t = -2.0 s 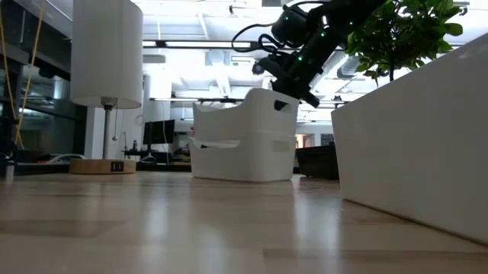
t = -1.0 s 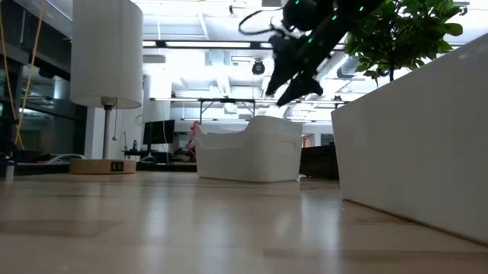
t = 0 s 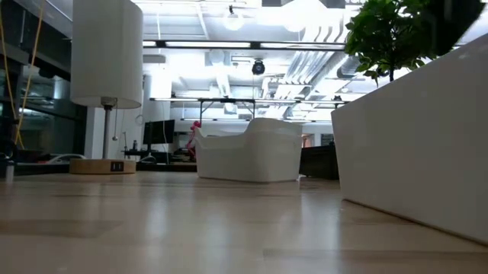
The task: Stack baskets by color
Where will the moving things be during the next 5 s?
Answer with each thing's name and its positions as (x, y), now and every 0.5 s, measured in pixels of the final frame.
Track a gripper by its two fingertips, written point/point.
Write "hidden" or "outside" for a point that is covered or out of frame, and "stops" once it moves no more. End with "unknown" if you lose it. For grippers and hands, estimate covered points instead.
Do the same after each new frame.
white basket with straight rim: (438, 141) (438, 141) (409, 116) (373, 86) (337, 55) (297, 55) (255, 62) (257, 83) (258, 99) (256, 110) (252, 125)
robot's right gripper: (455, 24)/(442, 55) outside (471, 93)/outside (442, 159)/(466, 166) (371, 127)/(372, 127) (291, 27)/(291, 27) (251, 49)/(251, 49) (245, 78)/(245, 78) (249, 85)/(249, 85) (252, 87)/(252, 86) (272, 76)/(274, 82)

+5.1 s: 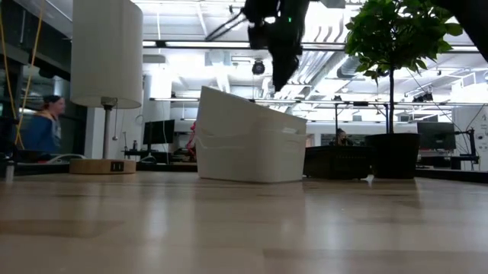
white basket with scooped sides: (251, 147) (251, 147) (251, 147) (252, 147) (257, 147) (258, 148) (258, 146) (254, 133) (252, 109) (248, 112) (248, 115)
white basket with straight rim: (251, 129) (251, 129) (251, 129) (252, 128) (255, 127) (257, 127) (256, 127) (253, 117) (253, 88) (250, 94) (249, 98)
robot's right gripper: (276, 86)/(278, 92) (265, 126)/(274, 127) (272, 125)/(273, 125) (268, 95)/(268, 95) (271, 130)/(282, 133) (268, 119)/(277, 119) (272, 139)/(277, 139) (274, 120)/(274, 120) (274, 109)/(274, 109) (271, 109)/(271, 109) (263, 104)/(263, 104)

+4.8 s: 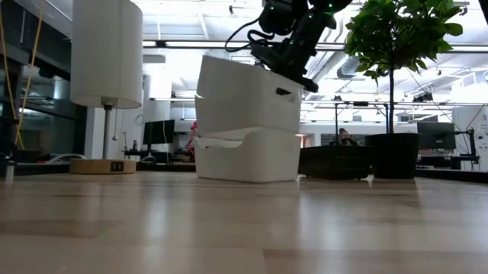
white basket with scooped sides: (248, 111) (249, 122) (251, 119) (247, 116) (245, 114) (243, 112) (242, 111) (244, 114) (246, 117) (239, 114) (230, 100)
white basket with straight rim: (249, 94) (249, 105) (251, 102) (248, 99) (246, 95) (244, 92) (243, 90) (244, 93) (246, 97) (239, 76) (234, 64)
robot's left gripper: outside outside outside outside outside (186, 46)/(187, 46) (205, 83)/(205, 83) (201, 83)/(201, 83) (208, 103)/(208, 103) (208, 102)/(208, 102) (207, 80)/(207, 80)
robot's right gripper: (269, 107)/(269, 107) (270, 108)/(270, 108) (272, 109)/(272, 109) (270, 107)/(270, 107) (269, 107)/(269, 107) (266, 105)/(266, 105) (265, 105)/(265, 105) (265, 105)/(265, 105) (264, 105)/(264, 105) (257, 100)/(257, 100) (251, 96)/(251, 96)

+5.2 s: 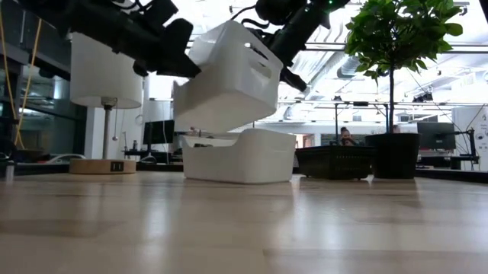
white basket with scooped sides: (239, 157) (239, 157) (241, 157) (242, 157) (242, 157) (242, 157) (242, 157) (242, 157) (242, 157) (263, 157) (278, 157)
white basket with scooped sides: (226, 94) (233, 102) (239, 122) (242, 143) (242, 147) (242, 147) (242, 147) (242, 147) (242, 147) (263, 147) (278, 147)
white basket with straight rim: (232, 59) (236, 68) (237, 75) (243, 105) (244, 111) (244, 111) (244, 110) (245, 104) (245, 98) (265, 108) (280, 119)
robot's left gripper: (204, 64)/(204, 64) (199, 74)/(199, 74) (199, 74)/(199, 74) (198, 75)/(198, 75) (193, 36)/(193, 36) outside outside outside outside stops
robot's right gripper: (249, 94)/(249, 95) (255, 97)/(255, 97) (256, 100)/(259, 102) (247, 98)/(257, 105) (245, 57)/(252, 72) (229, 74)/(237, 87) (228, 78)/(228, 80) (241, 47)/(241, 47) (232, 62)/(232, 62) (260, 94)/(260, 94) (267, 108)/(267, 108)

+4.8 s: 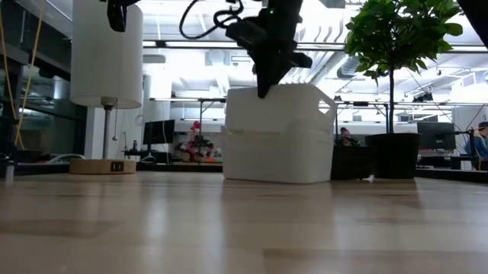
white basket with scooped sides: (278, 157) (279, 157) (281, 157) (283, 157) (283, 157) (283, 157) (283, 157) (283, 157) (283, 157) (265, 157) (246, 156)
white basket with scooped sides: (278, 147) (279, 147) (281, 147) (283, 148) (283, 148) (283, 148) (283, 148) (283, 148) (283, 148) (265, 148) (246, 147)
white basket with straight rim: (280, 116) (281, 123) (281, 129) (282, 134) (282, 134) (282, 134) (282, 134) (282, 134) (282, 134) (265, 134) (246, 134)
robot's right gripper: (264, 99)/(264, 99) (264, 109)/(264, 109) (259, 103)/(271, 106) (289, 79)/(294, 83) (312, 69)/(319, 80) (269, 78)/(269, 79) (258, 93)/(258, 93) (319, 78)/(319, 78) (366, 128)/(366, 128) (322, 141)/(322, 141) (285, 144)/(285, 144)

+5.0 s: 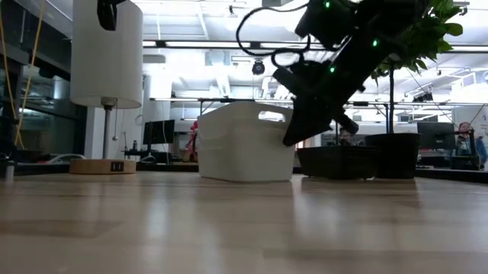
black perforated basket: (339, 162) (339, 162) (339, 162) (339, 162) (334, 162) (326, 162) stops
robot's left gripper: outside outside outside outside outside outside outside outside outside outside (112, 1)/(112, 1)
robot's right gripper: (285, 144)/(285, 144) (309, 125)/(309, 125) (284, 116)/(284, 116) (343, 132)/(343, 132) (338, 159)/(338, 159) (304, 139)/(304, 139) (306, 19)/(306, 19) outside stops

